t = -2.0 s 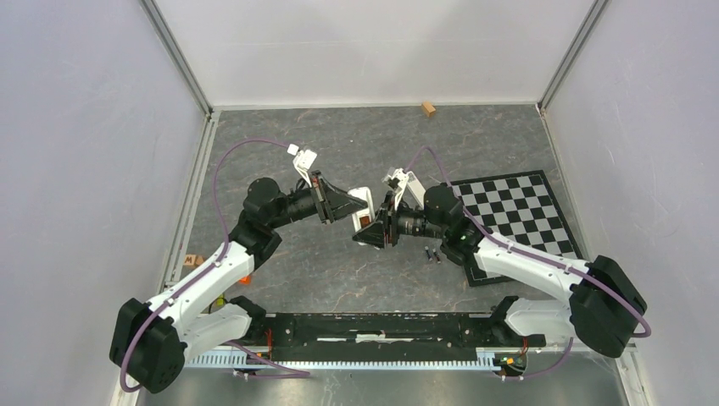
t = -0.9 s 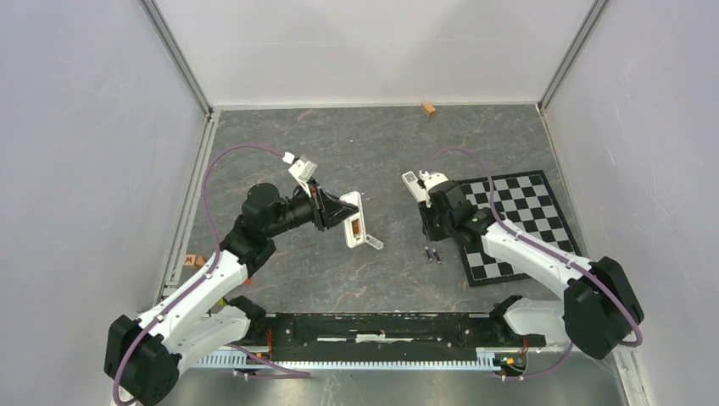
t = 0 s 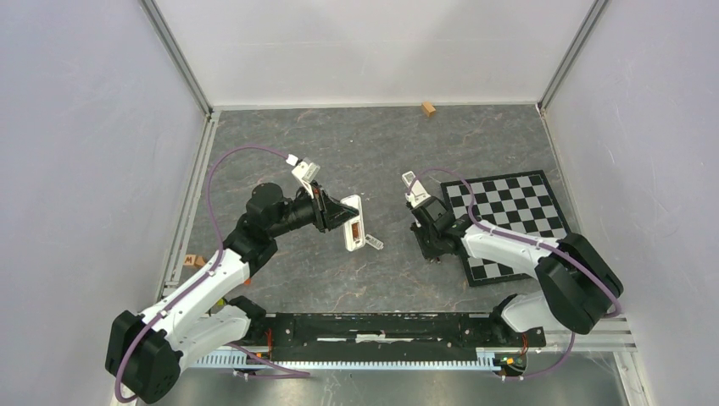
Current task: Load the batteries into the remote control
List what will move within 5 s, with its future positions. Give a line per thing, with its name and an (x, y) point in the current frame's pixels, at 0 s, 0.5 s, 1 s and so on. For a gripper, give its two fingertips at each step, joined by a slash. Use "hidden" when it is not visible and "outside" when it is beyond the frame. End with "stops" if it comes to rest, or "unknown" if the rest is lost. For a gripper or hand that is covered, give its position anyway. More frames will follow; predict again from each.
white remote control: (353, 222) (355, 220) (362, 217) (365, 219) (365, 220) (363, 219) (361, 216) (363, 203) (364, 198) (365, 193) (366, 191)
robot's left gripper: (354, 208)/(358, 210) (355, 205)/(359, 206) (360, 201)/(363, 201) (360, 203)/(362, 201) (360, 205)/(362, 203) (359, 206)/(361, 204) (357, 202)/(359, 200) (356, 186)/(358, 184) (352, 175)/(354, 173) (357, 176)/(359, 174) (360, 175)/(362, 173)
robot's right gripper: (425, 252)/(427, 251) (416, 233)/(416, 233) (372, 204)/(372, 204) (365, 208)/(365, 208) (367, 215)/(367, 215) (365, 225)/(372, 219) (363, 224)/(384, 209) (378, 189)/(395, 198) (368, 187)/(377, 205) (362, 184)/(367, 204) (362, 184)/(363, 198)

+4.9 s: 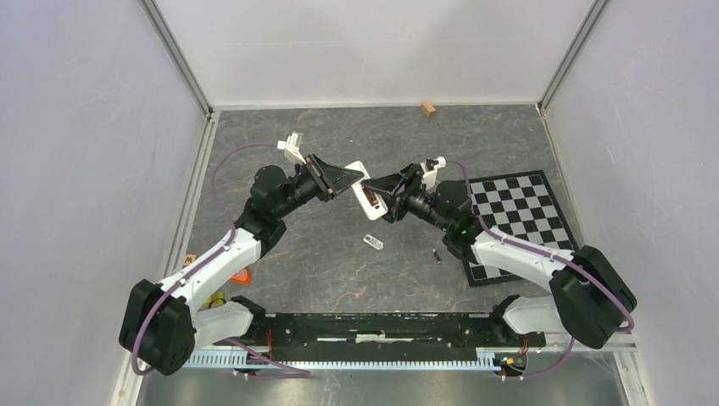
white remote control: (366, 191) (361, 191) (355, 193) (351, 205) (350, 207) (349, 206) (332, 198) (320, 198) (317, 207) (317, 213) (318, 216)
small black battery: (368, 195) (364, 196) (358, 199) (353, 212) (352, 214) (351, 213) (335, 205) (325, 205) (321, 214) (321, 221) (321, 223)
small black battery: (436, 255) (436, 255) (436, 255) (436, 255) hidden hidden hidden (424, 248) (417, 245) stops
robot's left gripper: (360, 175)/(362, 173) (360, 175)/(361, 172) (350, 179)/(352, 178) (350, 190)/(353, 191) (351, 192)/(353, 193) (350, 191)/(352, 192) (324, 178)/(328, 178) (317, 180)/(321, 180) (313, 193)/(318, 193) (315, 198)/(319, 198) (315, 200)/(319, 200)
robot's right gripper: (362, 183)/(363, 199) (364, 187)/(365, 196) (381, 193)/(391, 195) (423, 234)/(442, 229) (433, 253)/(439, 250) (425, 254)/(425, 254) (421, 252)/(421, 252) (415, 241)/(423, 229) (407, 241)/(419, 243) (413, 243)/(423, 251) (416, 244)/(424, 254)

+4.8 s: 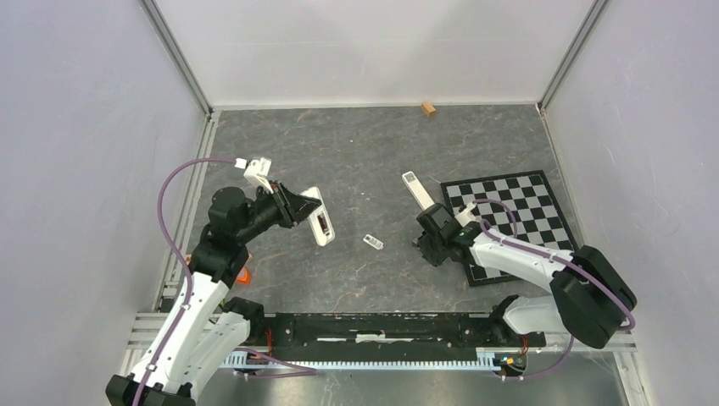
white remote control: (318, 216) (317, 215) (316, 215) (316, 216) (317, 218) (324, 219) (357, 223) (385, 207) (391, 203) (393, 202) (394, 196)
small black battery: (321, 223) (320, 223) (319, 223) (319, 224) (321, 225) (327, 226) (359, 228) (386, 212) (392, 208) (394, 207) (395, 200)
small black battery: (417, 244) (421, 245) (422, 247) (421, 247) hidden hidden hidden (401, 212) (397, 211) (398, 209) (398, 201)
robot's left gripper: (315, 200)/(319, 200) (313, 199)/(317, 200) (312, 200)/(317, 200) (312, 200)/(316, 200) (314, 202)/(318, 202) (319, 203)/(323, 203) (359, 211)/(362, 210) (386, 193)/(388, 192) (391, 189)/(393, 188) (392, 188)/(393, 186) (392, 183)/(393, 181)
robot's right gripper: (415, 244)/(423, 254) (421, 244)/(427, 252) (423, 241)/(429, 249) (423, 242)/(424, 243) (422, 239)/(428, 241) (425, 240)/(425, 240) (423, 222)/(423, 222) (398, 208)/(398, 208) (392, 210)/(393, 209) (390, 204)/(395, 202) (391, 196)/(411, 191)

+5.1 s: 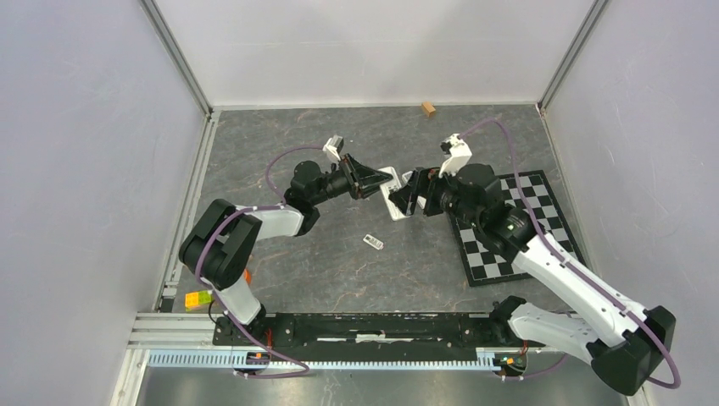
white remote control: (394, 193) (386, 173) (380, 160) (379, 161) (378, 164) (377, 172) (377, 190) (374, 195) (367, 197) (348, 207) (330, 213)
small black battery: (395, 197) (387, 177) (381, 163) (381, 164) (381, 167) (380, 178) (379, 197) (375, 203) (369, 204) (351, 214) (334, 219)
small black battery: (399, 197) (390, 175) (384, 161) (384, 163) (384, 166) (383, 176) (382, 196) (379, 202) (373, 203) (354, 213) (337, 218)
robot's left gripper: (392, 179)/(392, 176) (378, 150)/(376, 146) (373, 146)/(370, 142) (373, 147)/(371, 143) (373, 148)/(371, 144) (374, 159)/(374, 157) (377, 176)/(378, 176) (375, 179)/(376, 179) (371, 181)/(372, 182) (343, 192)/(346, 190) (312, 200)/(316, 198)
robot's right gripper: (392, 194)/(417, 190) (399, 173)/(412, 178) (389, 169)/(397, 177) (387, 168)/(393, 175) (388, 171)/(396, 179) (387, 180)/(400, 185) (385, 199)/(403, 194) (381, 199)/(389, 195) (377, 200)/(382, 198) (377, 217)/(396, 202) (377, 255)/(390, 240)

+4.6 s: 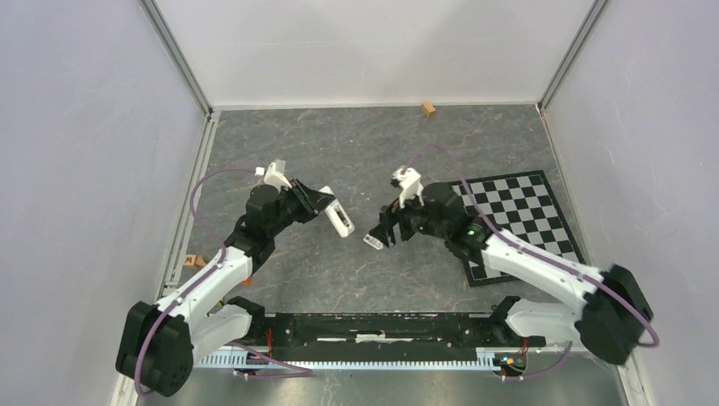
white remote control: (336, 211) (328, 213) (319, 216) (322, 214) (332, 210) (346, 209) (355, 207) stops
small black battery: (340, 218) (332, 220) (324, 222) (326, 221) (336, 217) (350, 215) hidden hidden hidden hidden hidden
small black battery: (343, 216) (334, 219) (326, 221) (328, 220) (339, 216) (353, 214) hidden hidden hidden hidden hidden
white battery cover: (373, 241) (374, 244) (375, 246) (375, 241) (375, 227) (371, 214) (363, 210) stops
robot's left gripper: (329, 198)/(333, 196) (311, 201)/(315, 199) (308, 204)/(312, 202) (308, 203)/(312, 201) (326, 197)/(329, 195) (343, 191)/(346, 190) (350, 193)/(352, 192) stops
robot's right gripper: (371, 230)/(389, 214) (377, 257)/(389, 242) (375, 254)/(385, 240) (373, 246)/(377, 241) (381, 233)/(385, 228) (374, 216)/(378, 212) (365, 218)/(370, 215) stops

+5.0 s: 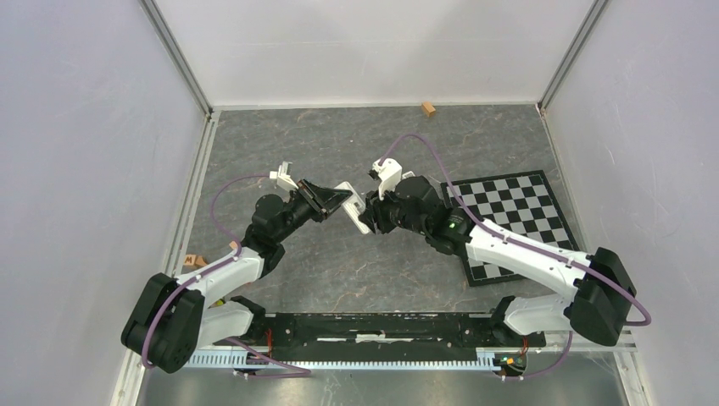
white remote control: (355, 207) (356, 207) (357, 205) (359, 202) (365, 206) (364, 207) (362, 209) (374, 198) (393, 204) (395, 209) (395, 211)
robot's left gripper: (350, 194)/(351, 192) (351, 194)/(352, 192) (353, 190)/(353, 188) (354, 188)/(354, 186) (363, 188)/(363, 188) (366, 191)/(365, 191) (356, 189)/(360, 193) (300, 199)/(325, 189) (276, 208)/(306, 198) (274, 210)/(305, 203) (270, 215)/(301, 208)
robot's right gripper: (360, 216)/(367, 211) (356, 219)/(378, 204) (369, 210)/(390, 203) (367, 205)/(380, 203) (361, 209)/(374, 197) (359, 224)/(363, 216) (359, 213)/(359, 213) (368, 201)/(372, 199) (400, 207)/(405, 204) (393, 215)/(405, 207) (396, 209)/(414, 201)

